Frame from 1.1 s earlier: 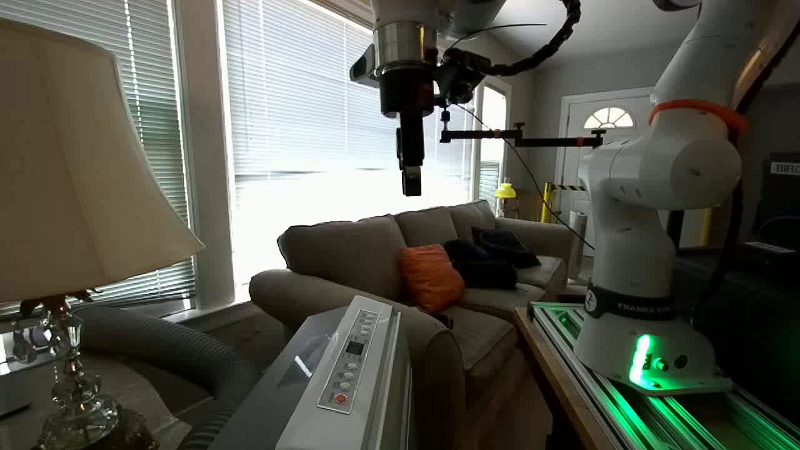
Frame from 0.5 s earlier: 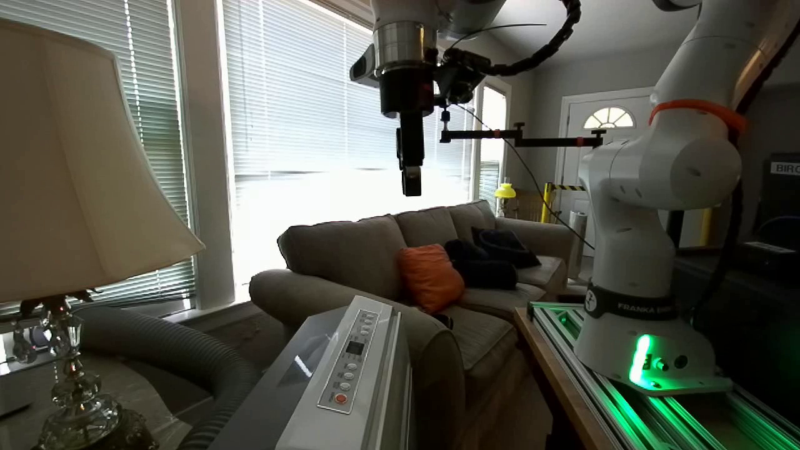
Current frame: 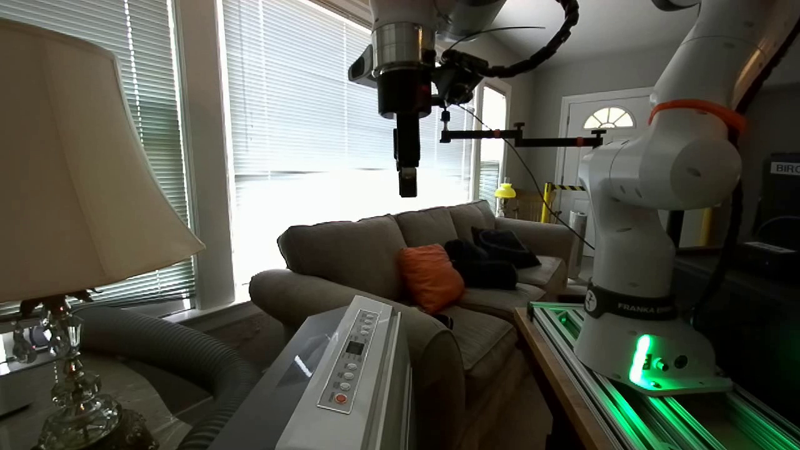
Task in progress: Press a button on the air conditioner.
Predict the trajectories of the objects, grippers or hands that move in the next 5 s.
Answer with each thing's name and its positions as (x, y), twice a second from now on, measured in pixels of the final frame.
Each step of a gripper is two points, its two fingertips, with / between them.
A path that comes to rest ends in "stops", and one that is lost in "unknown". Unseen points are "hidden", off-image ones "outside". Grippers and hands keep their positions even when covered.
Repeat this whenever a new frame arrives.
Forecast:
gripper: (405, 196)/(408, 198) (393, 219)/(386, 226) (383, 261)/(374, 269) (358, 290)/(357, 292) (355, 295)/(355, 295) (349, 286)/(349, 286) (350, 296)/(350, 296) (362, 312)/(362, 312) (367, 325)/(367, 325) (373, 336)/(373, 337) (365, 346)/(365, 347)

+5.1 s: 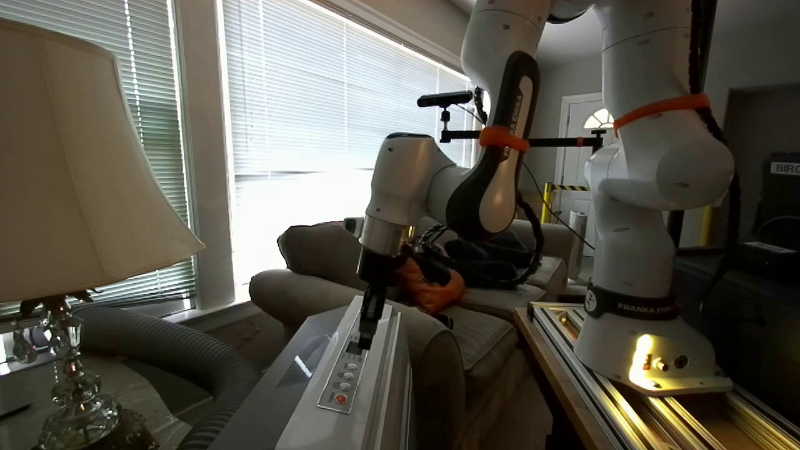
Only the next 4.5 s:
gripper: (364, 347)/(364, 347) (362, 354)/(362, 354) (357, 360)/(357, 360) (356, 368)/(356, 368) (356, 368)/(356, 368) (356, 368)/(356, 369) (360, 375)/(360, 376) (362, 373)/(361, 377) (358, 323)/(349, 339) (356, 290)/(336, 307)

